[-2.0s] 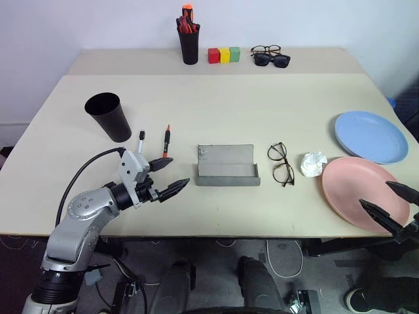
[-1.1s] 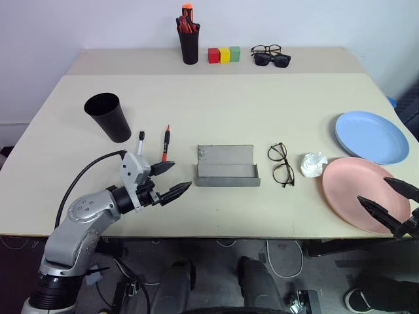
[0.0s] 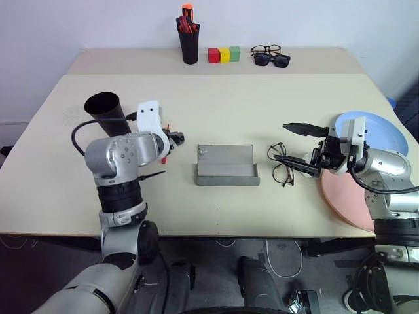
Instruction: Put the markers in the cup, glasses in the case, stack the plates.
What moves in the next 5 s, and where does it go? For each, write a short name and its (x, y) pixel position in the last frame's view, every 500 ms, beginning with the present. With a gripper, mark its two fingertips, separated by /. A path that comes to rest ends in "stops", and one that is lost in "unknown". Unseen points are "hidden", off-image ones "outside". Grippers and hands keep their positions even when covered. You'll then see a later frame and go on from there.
red and black marker: (166, 144) (167, 145) (139, 114) (110, 84) (90, 61) (84, 88) (83, 120) (88, 156) (86, 158) stops
white marker with black cap: hidden hidden hidden hidden (142, 145) (140, 145) (139, 145) (138, 146) (135, 147) stops
pink plate: (366, 194) (366, 194) (366, 194) (366, 194) (366, 194) (365, 193) (364, 193) (362, 192) (359, 189) stops
blue plate: (371, 137) (371, 137) (372, 138) (373, 138) (374, 139) (371, 137) (369, 136) (367, 135) (363, 134) stops
left gripper: (156, 140)/(181, 139) (152, 139)/(177, 137) (129, 109)/(146, 108) (106, 80)/(115, 79) (89, 56)/(92, 56) (86, 86)/(89, 88) (84, 89)/(109, 88) (70, 91)/(104, 87) (48, 118)/(75, 125) (54, 143)/(77, 157) (74, 151)/(94, 168)
right gripper: (282, 126)/(273, 156) (282, 129)/(271, 157) (279, 126)/(268, 154) (277, 124)/(266, 151) (275, 122)/(264, 148) (278, 122)/(266, 149) (279, 120)/(266, 147) (279, 120)/(266, 146) (280, 123)/(266, 148) (279, 126)/(265, 151) (279, 131)/(265, 155)

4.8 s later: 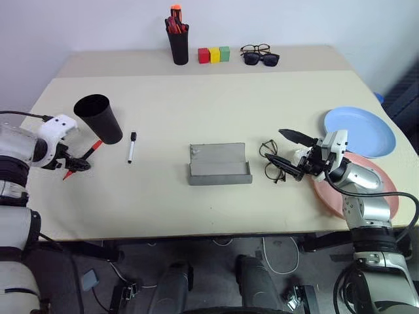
red and black marker: (83, 160) (84, 159) (84, 165) (84, 170) (91, 177) (125, 136) (124, 59) (77, 54) (86, 75) hidden (111, 123)
blue plate: (360, 132) (362, 133) (359, 132) (357, 131) (357, 131) (362, 133) (362, 133) (364, 134) (367, 136) stops
left gripper: (71, 150)/(91, 166) (79, 152)/(98, 170) (82, 158)/(96, 170) (86, 163)/(93, 170) (96, 170)/(98, 173) (126, 132)/(129, 134) (122, 57)/(126, 58) (75, 54)/(79, 54) (84, 74)/(88, 74) (86, 84)/(116, 82) (118, 121)/(148, 119)
right gripper: (278, 130)/(264, 154) (280, 133)/(266, 156) (283, 133)/(269, 156) (287, 133)/(272, 156) (290, 132)/(274, 156) (293, 135)/(280, 160) (290, 133)/(282, 163) (274, 121)/(268, 152) (273, 122)/(266, 151) (276, 121)/(268, 150) (281, 124)/(271, 150)

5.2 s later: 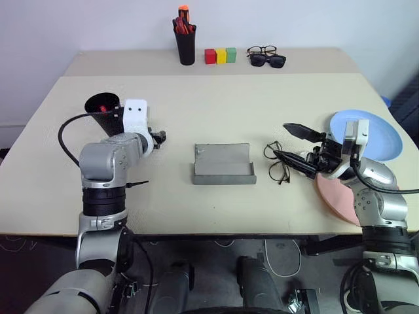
white marker with black cap: hidden (138, 145) (138, 145) (142, 144) (142, 143) (143, 83) (95, 58) (90, 65) (94, 78) hidden (107, 120)
left gripper: (134, 139)/(162, 137) (126, 140)/(151, 139) (124, 142)/(149, 140) (136, 141)/(144, 141) (139, 139)/(143, 139) (141, 80)/(145, 81) (92, 56)/(97, 55) (86, 63)/(91, 63) (90, 75)/(95, 75) (92, 72)/(111, 70) (172, 82)/(198, 84)
right gripper: (283, 125)/(272, 150) (284, 128)/(274, 154) (288, 129)/(277, 155) (293, 132)/(281, 157) (294, 128)/(282, 154) (287, 125)/(275, 150) (261, 120)/(252, 147) (261, 122)/(252, 147) (264, 122)/(255, 147) (267, 121)/(257, 146) (275, 136)/(265, 161)

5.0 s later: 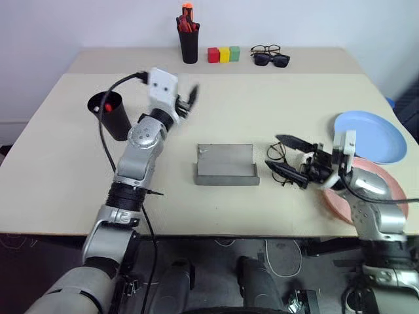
grey glasses case: (227, 165) (227, 165) (227, 165) (237, 166) (247, 161) (251, 156) (248, 149) (229, 150) (229, 160) stops
round thin-framed glasses: (282, 164) (282, 164) (282, 164) (282, 164) (282, 164) (288, 165) stops
left gripper: (172, 82)/(198, 84) (217, 156)/(215, 175) (215, 173)/(209, 190) (215, 179)/(213, 183) (230, 178)/(228, 181) (237, 173)/(236, 177) (233, 154)/(238, 177) (228, 151)/(235, 175) (239, 161)/(248, 184) (217, 140)/(224, 164) (195, 162)/(201, 187)
right gripper: (275, 136)/(265, 161) (322, 190)/(305, 213) (329, 198)/(306, 220) (347, 221)/(327, 249) (348, 213)/(329, 241) (344, 209)/(327, 237) (342, 194)/(322, 219) (310, 167)/(294, 187) (305, 163)/(291, 183) (306, 156)/(293, 175) (295, 153)/(283, 169)

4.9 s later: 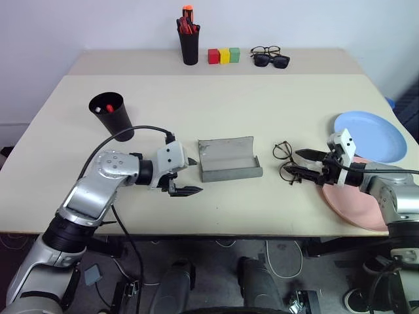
white marker with black cap: (107, 120) (107, 120) (107, 120) (107, 120) (106, 121) (104, 122) (104, 122) (104, 122) (104, 122) (99, 123) (99, 124)
grey glasses case: (229, 160) (229, 160) (236, 160) (239, 160) (240, 160) (238, 160) (238, 160) (238, 160) (238, 160) (235, 160) (234, 160)
round thin-framed glasses: (287, 162) (287, 162) (287, 162) (287, 162) (287, 162) (285, 162) (286, 159) (288, 145) (289, 132) (251, 128) (240, 149)
crumpled white tissue: (311, 164) (310, 164) (310, 164) (310, 164) (309, 163) (305, 161) (304, 159) (301, 156) (299, 153) (294, 151) (294, 151)
pink plate: (363, 192) (363, 192) (363, 192) (363, 192) (363, 192) (361, 192) (359, 191) (359, 191) (358, 191) (354, 189) (354, 188)
left gripper: (198, 163)/(203, 189) (183, 158)/(194, 177) (194, 157)/(206, 171) (190, 148)/(203, 164) (186, 141)/(198, 163) (182, 142)/(196, 164) (182, 143)/(196, 164) (182, 141)/(198, 161) (183, 140)/(199, 159) (165, 137)/(181, 159) (157, 159)/(161, 189)
right gripper: (295, 152)/(283, 167) (295, 157)/(282, 174) (296, 156)/(283, 173) (296, 154)/(284, 169) (295, 155)/(282, 166) (291, 155)/(280, 168) (289, 153)/(280, 165) (289, 143)/(284, 151) (289, 133)/(289, 136) (254, 129)/(253, 133) (244, 149)/(243, 153)

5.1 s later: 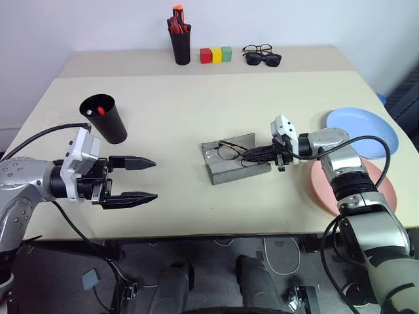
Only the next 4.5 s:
white marker with black cap: (99, 124) (99, 124) (107, 120) stops
grey glasses case: (234, 160) (236, 161) (241, 162) (241, 162) (243, 162) (244, 166) (246, 172) stops
round thin-framed glasses: (239, 154) (238, 164) (243, 168) (243, 168) (245, 168) hidden hidden hidden hidden hidden
pink plate: (354, 188) (354, 188) (359, 192) (359, 192) (361, 193) (361, 193) (361, 193) (361, 193) (361, 193) (354, 186)
blue plate: (362, 133) (362, 133) (369, 136) (369, 136) (371, 137) (371, 137) (371, 137) (371, 137) (371, 137) (368, 135)
left gripper: (156, 164)/(158, 196) (161, 163)/(163, 195) (174, 139)/(182, 166) (207, 109)/(214, 117) (218, 118)/(220, 121) (224, 140)/(225, 143) (229, 161)/(230, 164) (251, 145)/(252, 148) (245, 166)/(238, 200) (245, 160)/(241, 194)
right gripper: (243, 154)/(242, 158) (243, 152)/(248, 168) (269, 139)/(270, 166) (338, 179)/(321, 204) (361, 184)/(335, 207) (358, 185)/(332, 209) (352, 187)/(328, 211) (349, 192)/(325, 212) (333, 192)/(311, 207) (323, 193)/(321, 197)

